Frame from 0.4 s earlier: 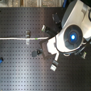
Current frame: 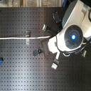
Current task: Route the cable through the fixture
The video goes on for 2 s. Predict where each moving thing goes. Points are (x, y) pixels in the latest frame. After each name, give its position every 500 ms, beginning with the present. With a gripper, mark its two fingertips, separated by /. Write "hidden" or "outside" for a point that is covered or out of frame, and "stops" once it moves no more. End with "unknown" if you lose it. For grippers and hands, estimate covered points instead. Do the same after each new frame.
white cable with colored bands: (51, 37) (50, 34) (49, 33) (49, 33) (48, 33)
robot's right gripper: (60, 42)/(61, 41) (59, 37)/(59, 37) (57, 34)/(57, 33) (55, 32)/(55, 31) (54, 31)/(54, 30)

